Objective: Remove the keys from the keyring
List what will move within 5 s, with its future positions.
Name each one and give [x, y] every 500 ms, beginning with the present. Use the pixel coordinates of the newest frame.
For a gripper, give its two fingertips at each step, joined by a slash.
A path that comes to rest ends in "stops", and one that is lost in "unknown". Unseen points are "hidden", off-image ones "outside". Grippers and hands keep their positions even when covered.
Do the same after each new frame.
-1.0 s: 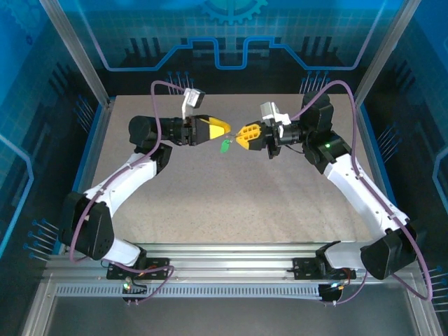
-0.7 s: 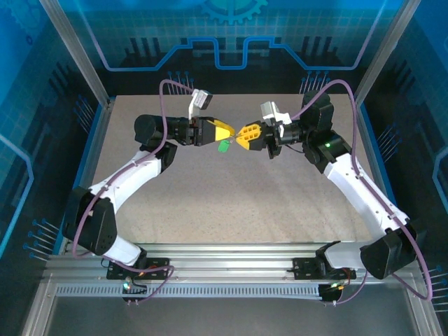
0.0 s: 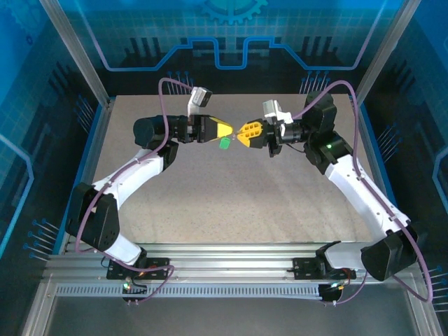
keyring with green tag: [225, 141] [228, 142] [230, 142] [232, 141] [232, 139] [232, 137] [235, 133] [230, 133] [223, 127] [214, 132] [204, 154]
small metal key: [238, 133] [237, 134] [237, 135] [237, 134] [237, 132] [237, 130] [238, 129] [239, 130] [239, 132] [246, 133] [259, 143]
robot's left gripper: [231, 129]/[231, 129] [223, 122]/[221, 123] [219, 118]/[215, 121] [227, 127]/[225, 131] [231, 131]/[230, 135] [231, 133]/[231, 134] [230, 130]/[230, 130] [229, 129]/[229, 129] [221, 120]/[221, 120] [212, 127]/[212, 128] [199, 155]/[200, 155]
robot's right gripper: [239, 136]/[239, 135] [239, 134]/[239, 134] [239, 136]/[239, 135] [239, 134]/[239, 134] [239, 133]/[239, 133] [239, 132]/[239, 131] [239, 131]/[239, 130] [240, 130]/[240, 130] [239, 134]/[239, 134] [246, 134]/[247, 134] [261, 148]/[262, 148]

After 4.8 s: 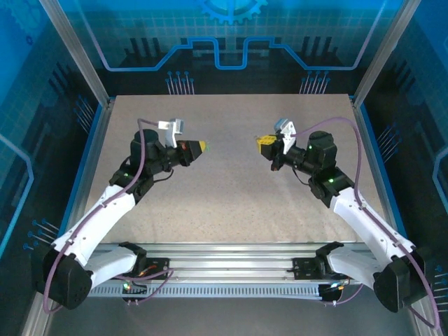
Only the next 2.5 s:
keyring with green tag: [206, 147] [200, 164] hidden hidden hidden [191, 165]
small metal key: [258, 139] [261, 150] hidden hidden hidden [266, 168]
robot's left gripper: [203, 143]/[204, 143] [196, 162]/[196, 162] [186, 168]/[196, 164] [178, 166]/[198, 159] [171, 164]/[192, 157] [135, 164]/[160, 160]
robot's right gripper: [258, 141]/[258, 140] [263, 153]/[263, 153] [264, 157]/[264, 157] [266, 167]/[267, 167] [275, 157]/[294, 162] [296, 150]/[322, 151]

